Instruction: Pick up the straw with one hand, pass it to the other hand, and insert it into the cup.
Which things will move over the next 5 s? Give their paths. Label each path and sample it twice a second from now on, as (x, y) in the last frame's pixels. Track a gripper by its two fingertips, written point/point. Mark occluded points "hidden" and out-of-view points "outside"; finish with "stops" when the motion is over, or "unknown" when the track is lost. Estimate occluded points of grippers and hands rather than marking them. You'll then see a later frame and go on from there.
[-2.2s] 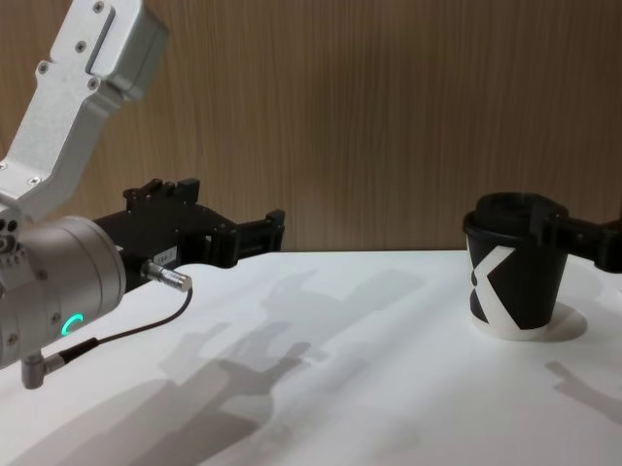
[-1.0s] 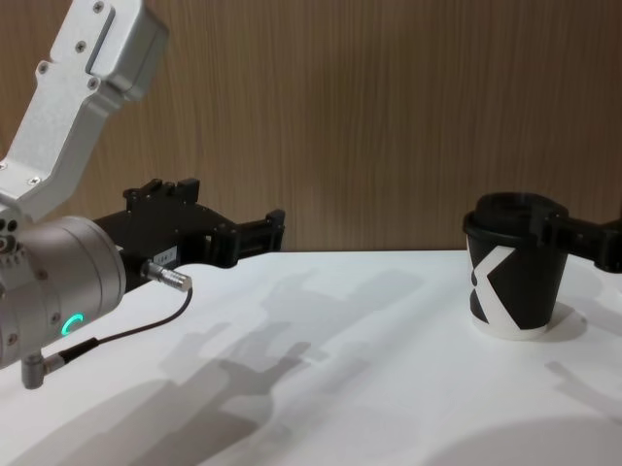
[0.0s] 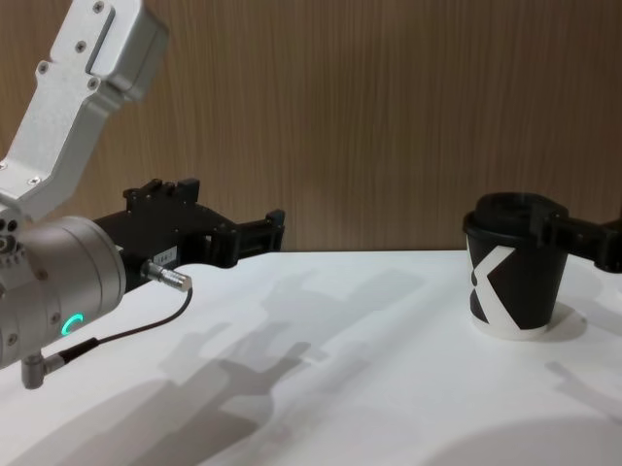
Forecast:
right gripper: (538, 224)/(618, 209) (559, 234)/(619, 218) (579, 244)/(620, 227) (600, 254)/(620, 237) (620, 293)/(620, 274) outside outside outside outside outside outside

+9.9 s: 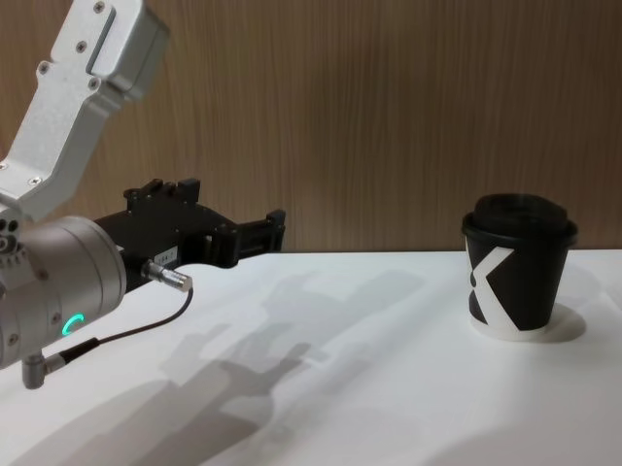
white straw: hidden hidden hidden (614, 219) (610, 176) (603, 145) (589, 126) (568, 124) (548, 119) (538, 116) (535, 115)
left gripper: (191, 189)/(277, 229) (191, 189)/(277, 229) (191, 189)/(277, 229) (191, 189)/(277, 229) (191, 189)/(277, 229) (191, 189)/(277, 229) (191, 189)/(277, 229) (191, 189)/(277, 229) (197, 185)/(282, 225) (225, 143)/(311, 176) (278, 84)/(365, 98)

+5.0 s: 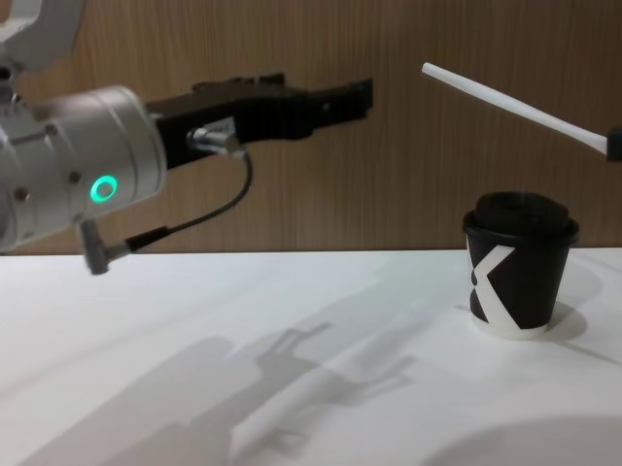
left gripper: (278, 84)/(365, 98) (352, 94)/(420, 90) (380, 122)/(446, 121) (400, 122)/(462, 89) (420, 121)/(477, 57) (440, 118)/(493, 28) (460, 109)/(508, 11) (472, 110)/(517, 11) (482, 110)/(521, 25) (489, 97)/(515, 45) (495, 82)/(506, 67)

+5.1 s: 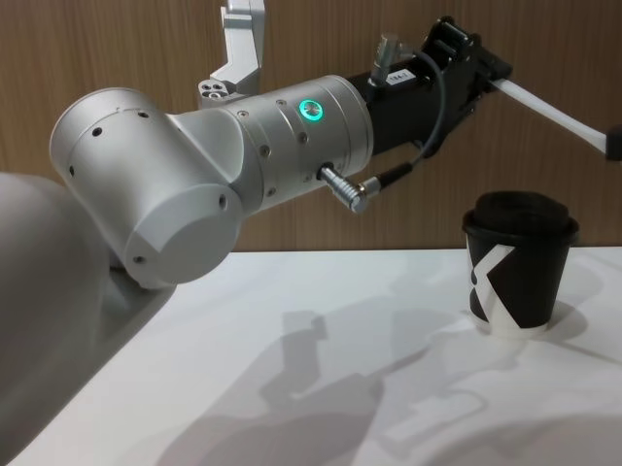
white straw: (546, 110) (546, 109) (542, 111) (536, 114) (519, 95) (509, 68) (512, 54) (518, 58) (522, 66) (523, 75) (524, 86)
left gripper: (497, 79)/(504, 71) (497, 79)/(504, 71) (490, 75)/(498, 68) (478, 52)/(488, 46) (474, 17)/(484, 14) (482, 0)/(493, 0) (495, 0)/(507, 0) (507, 0)/(520, 0) (513, 2)/(526, 1) (517, 6)/(530, 4) (519, 12)/(532, 9)
right gripper: (610, 148)/(615, 143) (599, 151)/(615, 137) (586, 159)/(620, 130) (581, 165)/(620, 127) stops

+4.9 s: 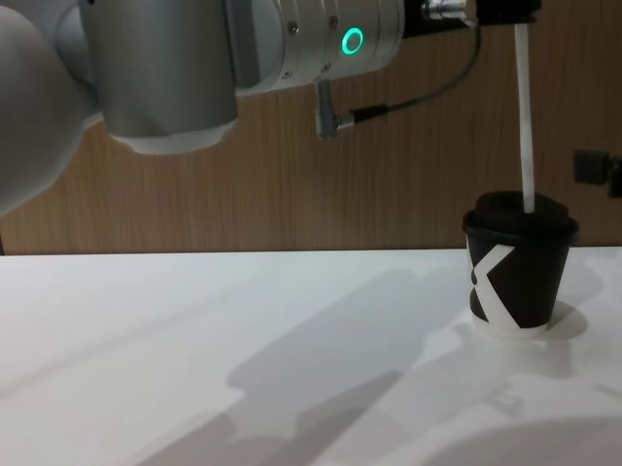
white straw: (524, 82) (523, 102) (523, 119) (519, 136) (522, 173) (530, 206) stops
left gripper: (519, 9)/(533, 6) (518, 26)/(532, 23) (518, 42)/(532, 39) (513, 54)/(532, 50) (502, 59)/(550, 52) (473, 64)/(573, 54) (472, 64)/(575, 54) (471, 64)/(577, 54) (469, 64)/(578, 54) (457, 75)/(562, 66) (445, 85)/(545, 78)
right gripper: (579, 167)/(620, 126) (579, 167)/(620, 126) (579, 167)/(620, 126) (579, 167)/(620, 126) (579, 167)/(620, 126) (579, 167)/(620, 126) (579, 167)/(620, 126) (579, 167)/(620, 126) (579, 167)/(620, 126) (584, 158)/(620, 118) (589, 150)/(620, 111)

